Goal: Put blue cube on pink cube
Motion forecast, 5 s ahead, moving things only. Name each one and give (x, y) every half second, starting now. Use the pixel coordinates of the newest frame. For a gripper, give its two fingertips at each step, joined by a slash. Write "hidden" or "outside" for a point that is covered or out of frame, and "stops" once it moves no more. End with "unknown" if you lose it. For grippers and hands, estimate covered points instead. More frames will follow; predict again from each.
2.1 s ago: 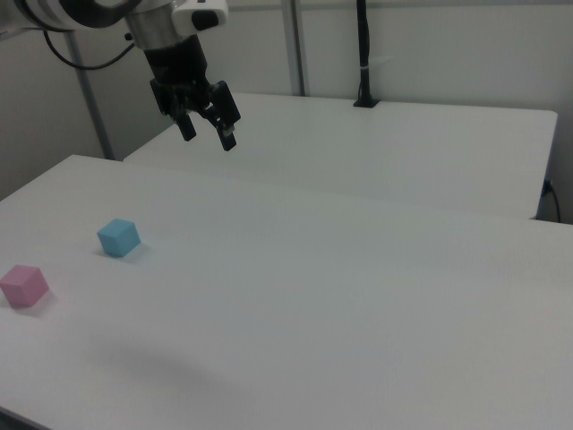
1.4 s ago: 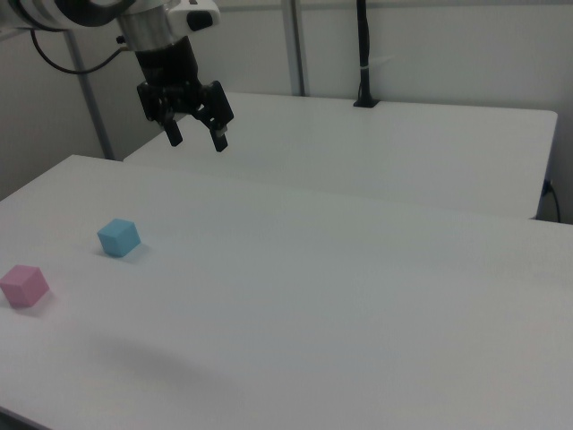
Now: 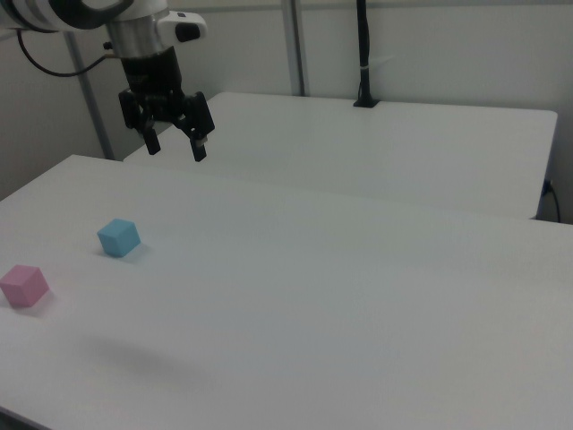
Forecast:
gripper: (200, 159)/(159, 154) (198, 162)/(157, 156) (193, 164)/(157, 155) (154, 190)/(124, 179) (140, 217)/(115, 204) (142, 218)/(118, 206) (117, 223)/(94, 216) (123, 233)/(101, 227) (118, 239)/(96, 233) (121, 242)/(102, 237) (123, 240)/(111, 237)

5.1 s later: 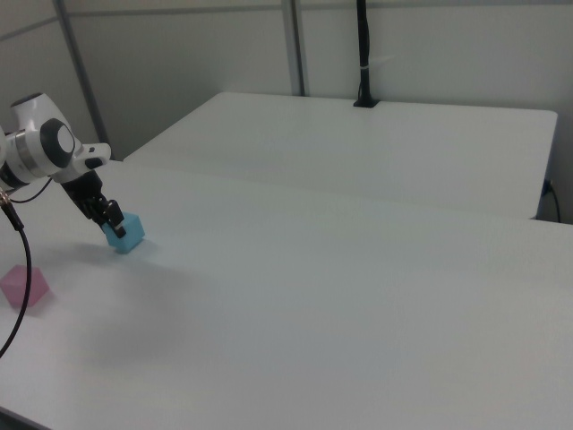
blue cube: (124, 232) (116, 205) (65, 205) (8, 215) (7, 235) (6, 254) (9, 260) (12, 264) stops
gripper: (123, 236)/(111, 233) (117, 213)/(105, 210) (81, 186)/(68, 185) outside outside (1, 257)/outside (5, 268)/outside (9, 267)/outside (31, 242)/(9, 236) (117, 180)/(99, 172) (206, 161)/(171, 158)

